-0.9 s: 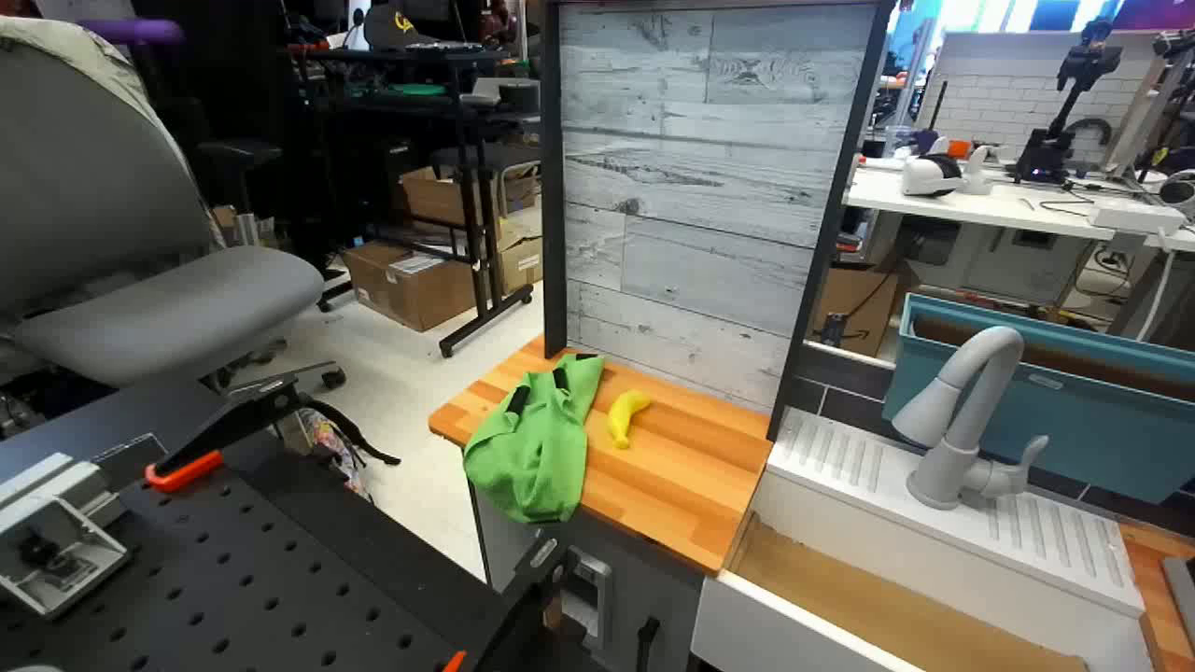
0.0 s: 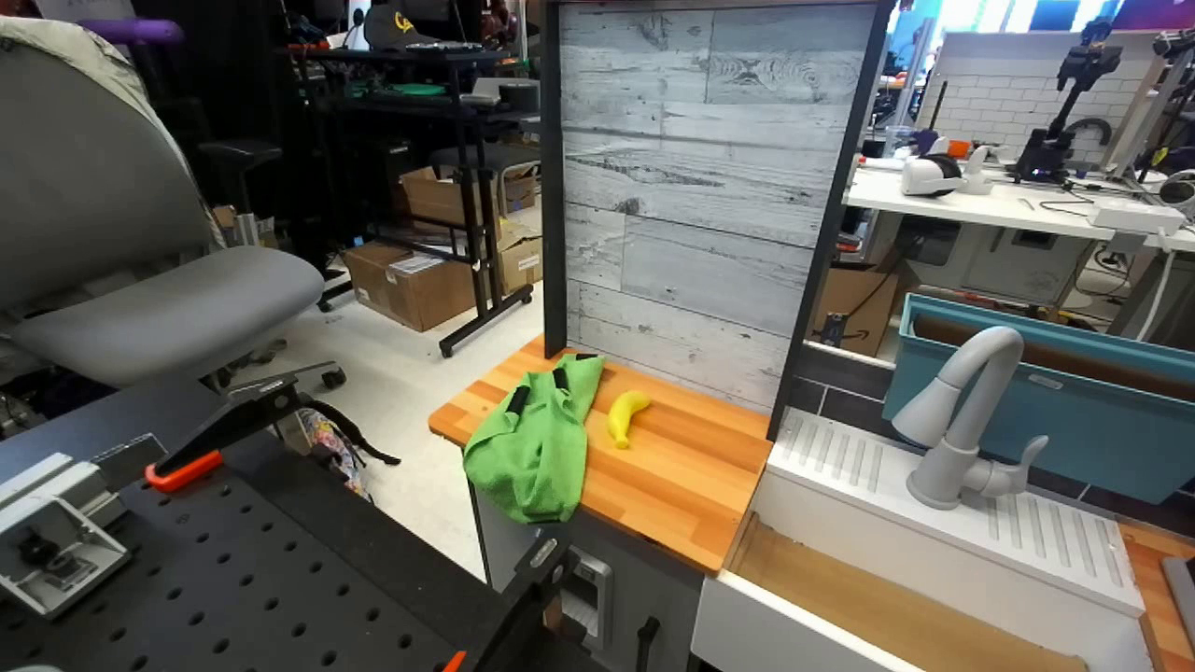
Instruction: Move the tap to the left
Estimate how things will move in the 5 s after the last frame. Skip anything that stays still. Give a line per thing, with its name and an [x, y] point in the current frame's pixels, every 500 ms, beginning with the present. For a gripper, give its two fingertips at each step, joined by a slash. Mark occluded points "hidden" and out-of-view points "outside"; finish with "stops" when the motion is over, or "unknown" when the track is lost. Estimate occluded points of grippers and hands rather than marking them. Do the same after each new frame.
gripper: outside outside outside outside outside outside outside [1061, 116]/[858, 105] [1126, 229]/[954, 189] [1105, 305]/[961, 257] [1081, 360]/[953, 309]

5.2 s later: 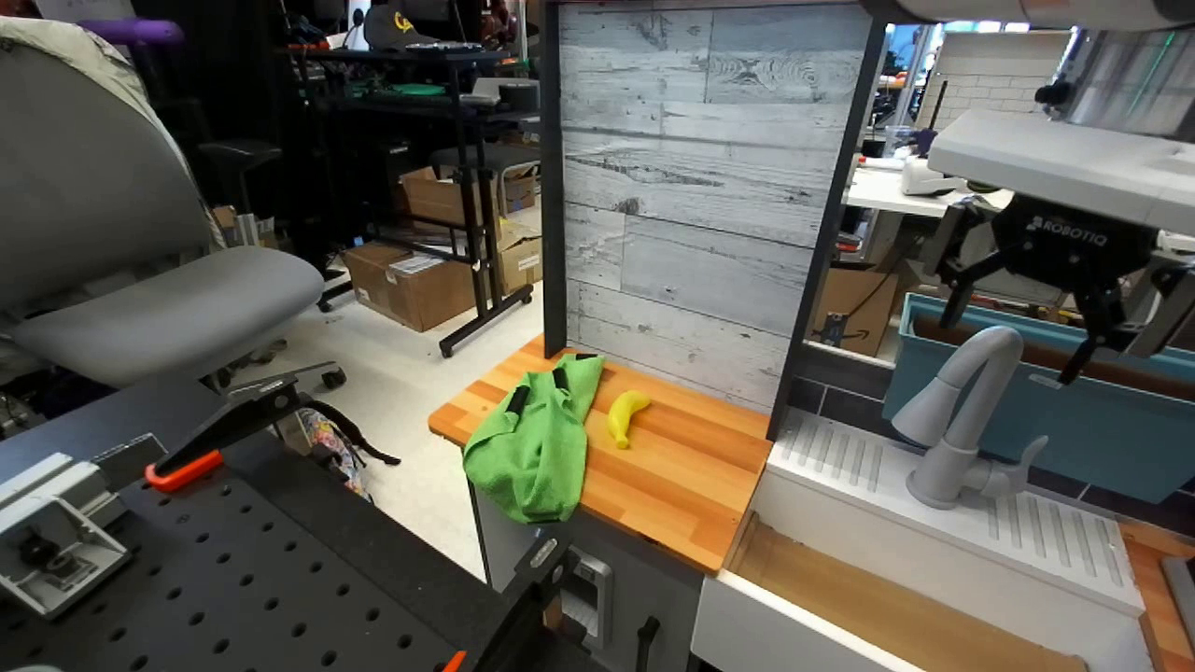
gripper: [1065, 377]/[950, 328] [997, 384]/[955, 365] [981, 379]/[953, 366] [968, 374]/[943, 360] [951, 364]/[930, 349] [939, 352]/[924, 337] [935, 349]/[921, 332] [933, 349]/[892, 302] [933, 348]/[882, 288] [941, 350]/[882, 288] [980, 323]/[908, 255]

